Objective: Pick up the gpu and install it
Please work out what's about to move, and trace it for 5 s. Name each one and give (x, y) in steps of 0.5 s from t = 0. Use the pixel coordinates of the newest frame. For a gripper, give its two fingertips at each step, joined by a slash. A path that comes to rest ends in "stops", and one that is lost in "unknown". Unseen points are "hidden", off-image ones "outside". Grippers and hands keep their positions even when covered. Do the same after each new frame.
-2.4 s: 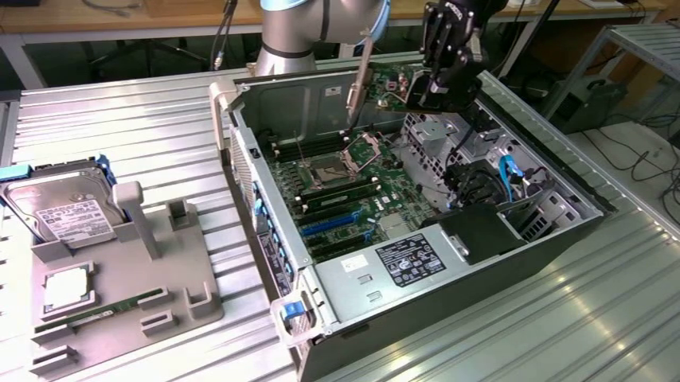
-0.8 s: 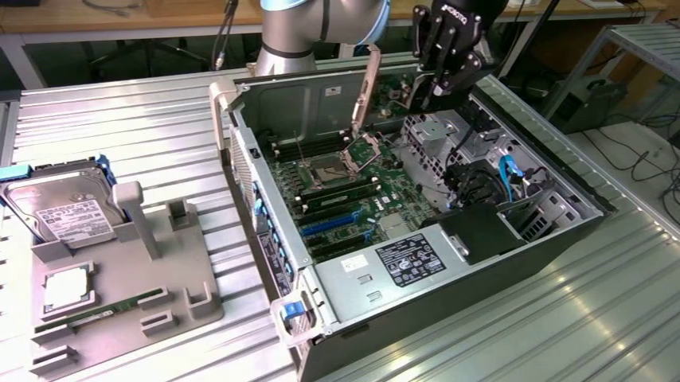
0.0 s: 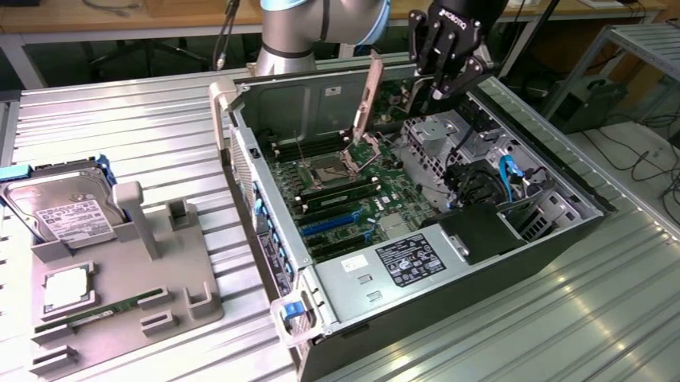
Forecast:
graphics card with metal bracket: (413, 93) (411, 97) (408, 100) (404, 104) (400, 108) (396, 112) (390, 116) (384, 120) (378, 124) (372, 128) (365, 133)
gripper: (419, 103)/(427, 111) (417, 105)/(425, 114) (416, 107)/(424, 115) (415, 110)/(422, 119) (412, 113)/(420, 122) (402, 118)/(410, 127) (398, 124)/(405, 132) (396, 125)/(402, 133) (395, 126)/(401, 134) (384, 130)/(390, 138) (372, 138)/(378, 146)

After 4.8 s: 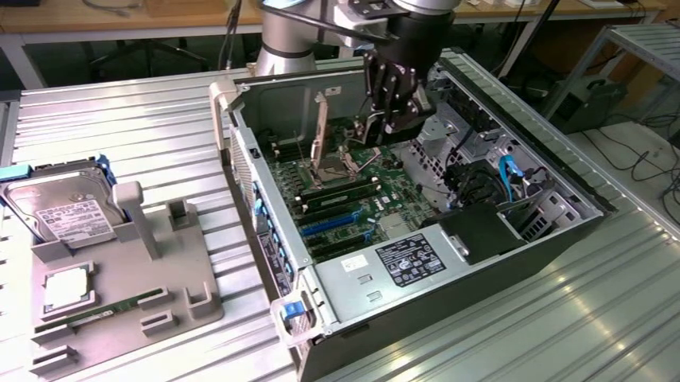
graphics card with metal bracket: (369, 131) (362, 137) (358, 143) (356, 147) (352, 153) (348, 160) (346, 167) (344, 176) (341, 183) (338, 190) (336, 196)
gripper: (376, 134)/(382, 143) (371, 142)/(377, 150) (368, 147)/(374, 156) (363, 152)/(369, 161) (362, 158)/(367, 167) (354, 163)/(359, 172) (352, 170)/(357, 179) (351, 179)/(356, 188) (348, 186)/(353, 196) (346, 190)/(351, 200) (345, 196)/(350, 205)

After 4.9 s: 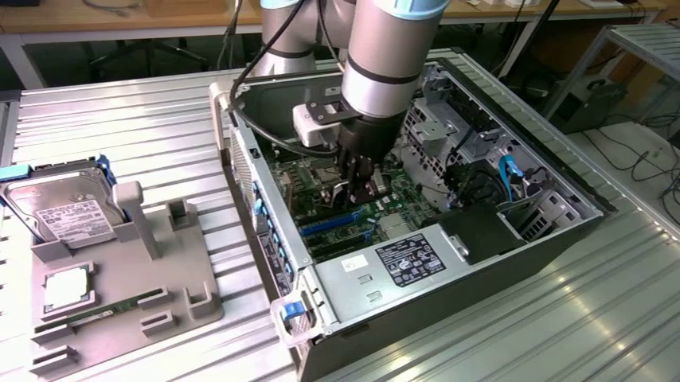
graphics card with metal bracket: (336, 195) (335, 197) (333, 199) (330, 203) (327, 206) stops
gripper: (345, 195)/(350, 205) (345, 197)/(350, 206) (343, 200)/(348, 209) (340, 204)/(344, 213) stops

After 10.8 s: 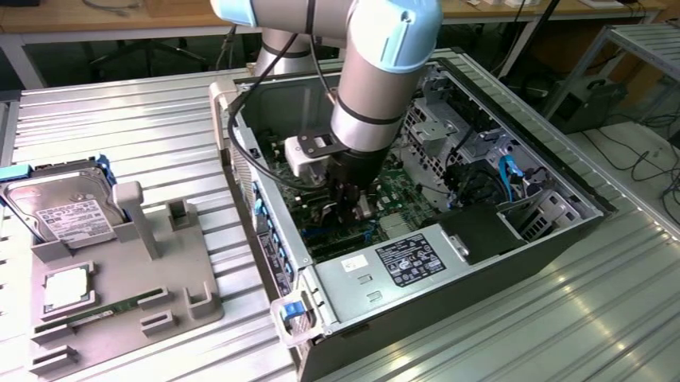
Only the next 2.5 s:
gripper: (332, 216)/(337, 225) (332, 217)/(336, 226) (332, 217)/(336, 226) (332, 211)/(338, 225) (334, 202)/(340, 216) (336, 192)/(343, 206)

